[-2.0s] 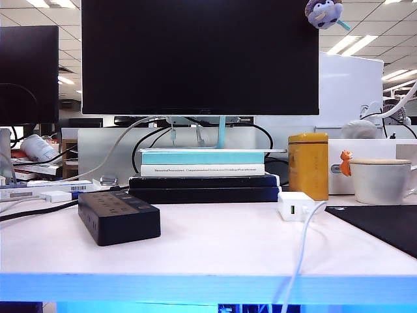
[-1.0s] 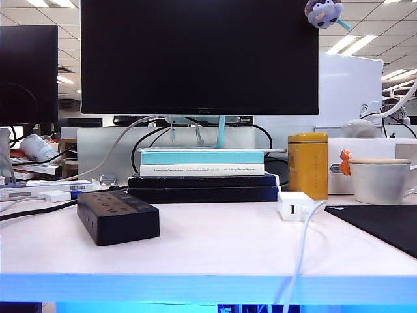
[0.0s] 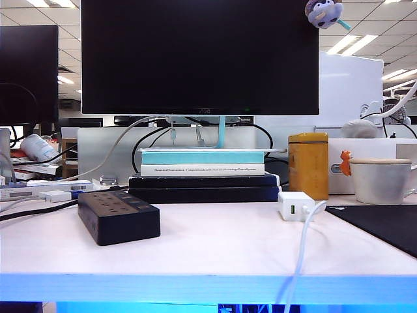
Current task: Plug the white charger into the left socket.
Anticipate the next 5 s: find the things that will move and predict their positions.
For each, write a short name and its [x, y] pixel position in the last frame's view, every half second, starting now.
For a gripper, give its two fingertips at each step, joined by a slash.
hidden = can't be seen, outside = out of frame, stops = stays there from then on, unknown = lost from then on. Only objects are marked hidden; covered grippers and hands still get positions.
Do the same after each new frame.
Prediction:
white charger: [295, 206] [295, 206] [295, 206] [295, 206] [283, 185] [246, 129] [183, 40] [150, 18] [112, 1] hidden hidden
robot's right gripper: outside [282, 122]/[308, 135] [279, 173]/[331, 188] [269, 192]/[319, 199] [285, 207]/[311, 210] [214, 108]/[232, 124] [177, 25]/[183, 47] outside/[152, 11] outside outside outside

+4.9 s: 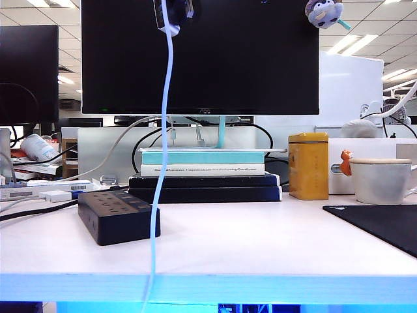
white charger: hidden hidden hidden hidden hidden hidden hidden hidden hidden [137, 1] [132, 17]
robot's left gripper: outside outside outside outside outside outside outside outside outside outside [147, 39]/[152, 34]

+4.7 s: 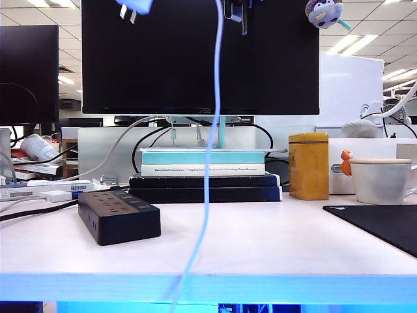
white charger: [137, 1] [128, 28] [111, 44] [102, 72] [105, 89] [106, 78] [101, 56] [104, 42] [111, 38] [116, 35] [120, 31]
robot's left gripper: outside [135, 49]/[140, 43] [98, 60]/[101, 51] [98, 91]/[100, 80] [104, 103]/[102, 93] [105, 100]/[103, 88] [105, 74]/[93, 58] [107, 63]/[96, 46] [115, 60]/[105, 42] [119, 59]/[109, 41] [121, 55]/[113, 37]
robot's right gripper: outside outside [185, 19]/[185, 20] [174, 49]/[174, 50] [175, 61]/[176, 62] [175, 61]/[175, 62] [168, 38]/[171, 51] outside/[151, 59] outside/[127, 48] [112, 6]/[122, 36] [113, 5]/[122, 33]

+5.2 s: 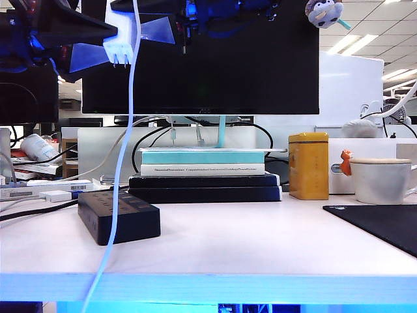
white charger: [122, 30] [122, 42] [135, 60] [135, 63] [128, 67] [126, 73] [116, 85] [111, 109] [107, 137] [115, 151] [115, 155]
robot's left gripper: [125, 54]/[118, 35] [125, 65]/[122, 34] [105, 78]/[115, 54] [123, 82]/[138, 61] [120, 82]/[138, 63] [127, 76]/[133, 68] [120, 93]/[126, 86] [95, 106]/[96, 98] [104, 144]/[105, 140] [114, 158]/[116, 155] [114, 164]/[116, 161]
robot's right gripper: [115, 7]/[123, 30] [117, 22]/[127, 43] [130, 44]/[147, 58] [127, 48]/[147, 60] [120, 54]/[142, 65] [120, 57]/[142, 67] [126, 19]/[168, 43] [157, 24]/[195, 43] [155, 27]/[194, 46] [156, 33]/[195, 52] [157, 35]/[196, 53]

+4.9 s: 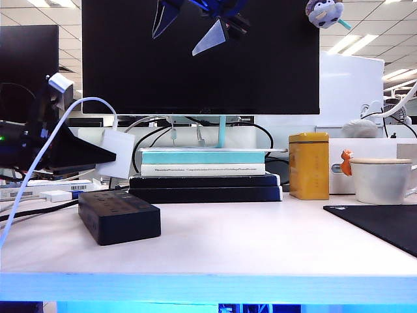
white charger: [115, 154] [116, 161] [116, 163] [116, 163] [118, 164] [117, 164] [114, 164] stops
robot's left gripper: [114, 161]/[116, 158] [114, 167]/[116, 164] [114, 171]/[116, 168] [112, 171]/[114, 168] [117, 171]/[119, 168] [116, 174]/[118, 170] [113, 175]/[115, 172] stops
robot's right gripper: [157, 35]/[196, 53] [157, 36]/[196, 54] [157, 36]/[196, 54] [157, 36]/[196, 54] [157, 36]/[196, 54] [157, 37]/[196, 55] [171, 86]/[174, 87] [154, 123]/[154, 124] [135, 138]/[136, 138] [122, 145]/[123, 145] [113, 145]/[113, 145]

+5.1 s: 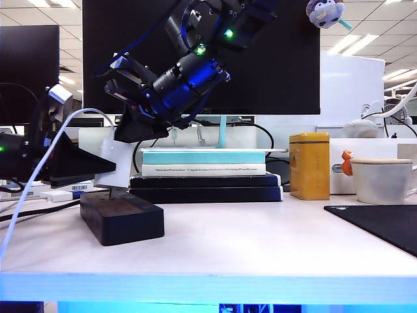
robot's left gripper: [114, 175]/[117, 172] [123, 174]/[125, 171] [115, 176]/[117, 172] [112, 176]/[114, 173] [113, 173]/[115, 168] [112, 170]/[114, 164] [112, 170]/[114, 164] [115, 169]/[119, 164] [114, 160]/[118, 154] [112, 169]/[116, 166] [113, 169]/[117, 166]
robot's right gripper: [113, 145]/[114, 145] [118, 145]/[118, 145] [113, 144]/[113, 144] [110, 144]/[111, 144] [110, 144]/[111, 144] [108, 143]/[109, 144] [108, 143]/[109, 143] [110, 142]/[119, 145] [110, 132]/[119, 135] [103, 135]/[112, 139] [105, 137]/[114, 141]

